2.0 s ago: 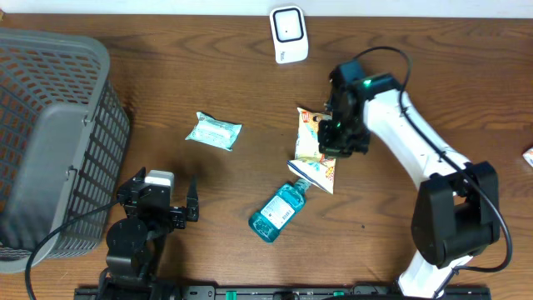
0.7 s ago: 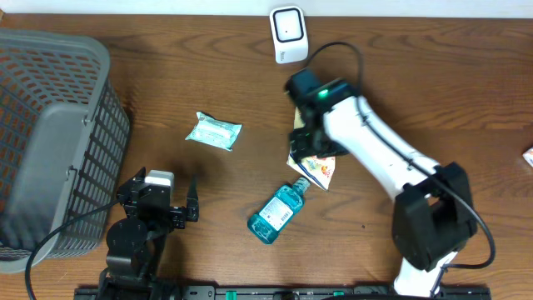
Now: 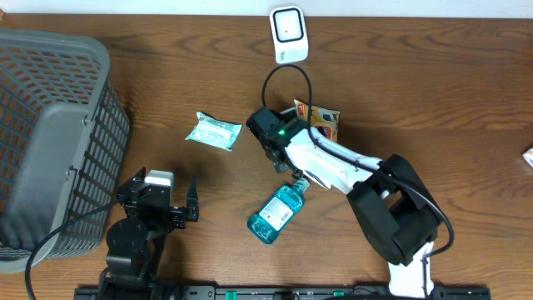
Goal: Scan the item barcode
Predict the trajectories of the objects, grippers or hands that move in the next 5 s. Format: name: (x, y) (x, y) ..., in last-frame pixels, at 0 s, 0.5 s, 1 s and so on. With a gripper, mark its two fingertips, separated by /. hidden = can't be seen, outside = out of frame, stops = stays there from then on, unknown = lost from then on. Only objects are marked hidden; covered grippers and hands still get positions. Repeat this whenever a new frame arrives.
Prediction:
white and yellow snack bag: (315, 144) (312, 147) (296, 149) (281, 137) (285, 139) (296, 138) (276, 94) (256, 45) (264, 17) (266, 9) (268, 9)
robot's right gripper: (290, 156)/(320, 145) (306, 155)/(306, 155) (286, 151)/(286, 151) (277, 135)/(277, 135) (279, 129)/(279, 129) (285, 135)/(285, 135) (271, 109)/(271, 109) (262, 57)/(262, 57) (265, 27)/(265, 27) (263, 22)/(263, 22) (267, 19)/(267, 19)

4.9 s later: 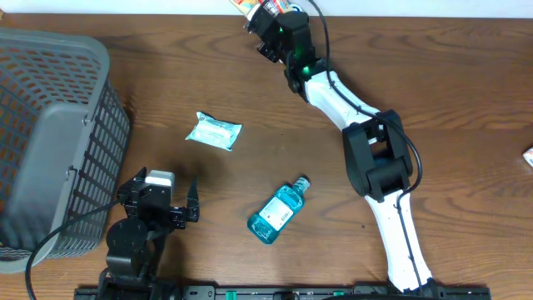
white and yellow snack bag: (266, 8) (272, 13) (278, 17) (271, 16) hidden hidden (521, 145) stops
robot's right gripper: (265, 20)/(265, 20) (281, 18)/(281, 18) (278, 21)/(278, 21) (272, 27)/(272, 27) (343, 17)/(343, 17) (493, 78)/(493, 78) (515, 124)/outside (467, 43)/(511, 64) (292, 100)/(326, 115) (268, 164)/(306, 179) (270, 187)/(304, 198)

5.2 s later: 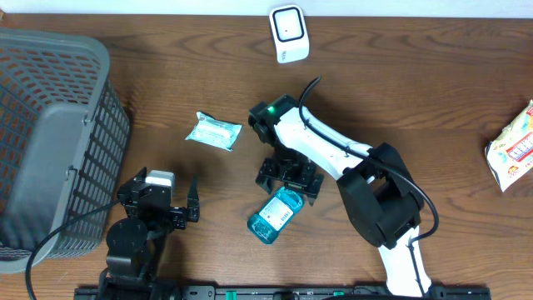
blue mouthwash bottle: (278, 211) (277, 211) (271, 213) (281, 156) (301, 145) (301, 145) (305, 147) (306, 147) (293, 137) (279, 127) (281, 128)
robot's right gripper: (273, 193)/(310, 204) (270, 200)/(300, 211) (264, 193)/(284, 199) (276, 134)/(295, 140) (289, 127)/(323, 131) (276, 137)/(312, 127) (297, 135)/(324, 130) (316, 135)/(327, 132) (299, 119)/(309, 115) (257, 116)/(270, 109) (268, 119)/(276, 114)

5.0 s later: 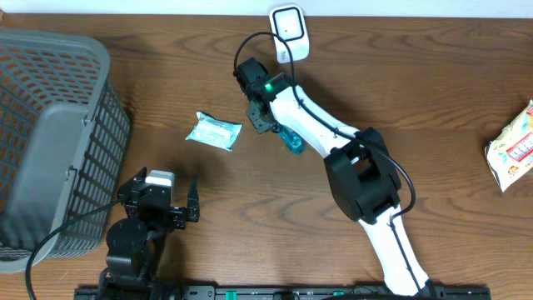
blue mouthwash bottle: (281, 128) hidden (311, 97) (309, 96) (301, 110) (292, 123) (285, 98) (286, 65) (287, 32) (314, 32) (411, 65)
robot's right gripper: (268, 119)/(276, 114) (290, 105)/(298, 99) (307, 79)/(313, 74) (304, 74)/(311, 72) (296, 94)/(303, 91) (287, 111)/(293, 107) (268, 80)/(278, 77) (280, 14)/(286, 15) (280, 11)/(285, 13) (309, 11)/(314, 14) (412, 50)/(420, 56)

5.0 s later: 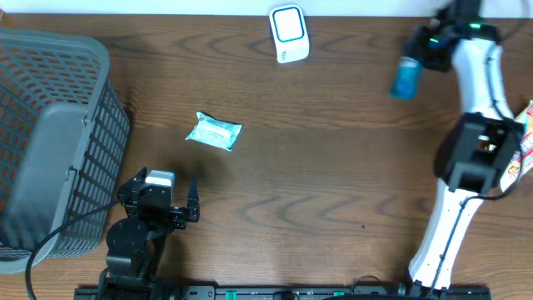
white and yellow snack bag: (517, 145) (520, 153) stops
blue mouthwash bottle: (411, 65) (483, 105) (512, 118) stops
light teal wipes packet: (214, 132) (214, 132) (214, 132) (214, 132) (214, 132) (210, 132) (214, 141) (257, 158) (272, 180) stops
robot's right gripper: (412, 50)/(420, 56) (500, 88)/(531, 111) (522, 36)/outside (336, 56)/(364, 79) (232, 112)/(263, 124) (209, 121)/(238, 135) (223, 143)/(223, 143) (273, 162)/(273, 162) (286, 167)/(287, 167) (275, 183)/(287, 184) (241, 185)/(277, 179)

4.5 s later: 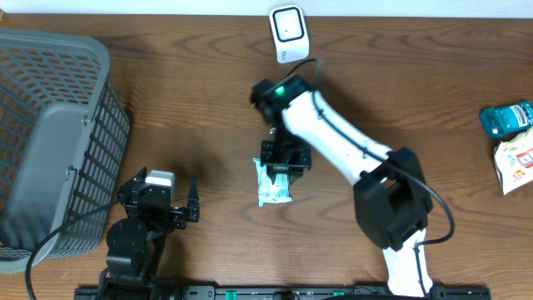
light teal wipes packet: (272, 180) (272, 180) (271, 180) (280, 174) (289, 166) (304, 165) (313, 166) (313, 166) (322, 163) (322, 163) (321, 158)
robot's right gripper: (275, 183)/(287, 184) (241, 185)/(277, 179) (258, 183)/(286, 184) (273, 178)/(279, 177) (271, 148)/(276, 146) (291, 169)/(291, 169) (297, 161)/(297, 161) (310, 167)/(311, 167) (315, 164)/(315, 164) (319, 147)/(319, 147) (320, 152)/(320, 152)

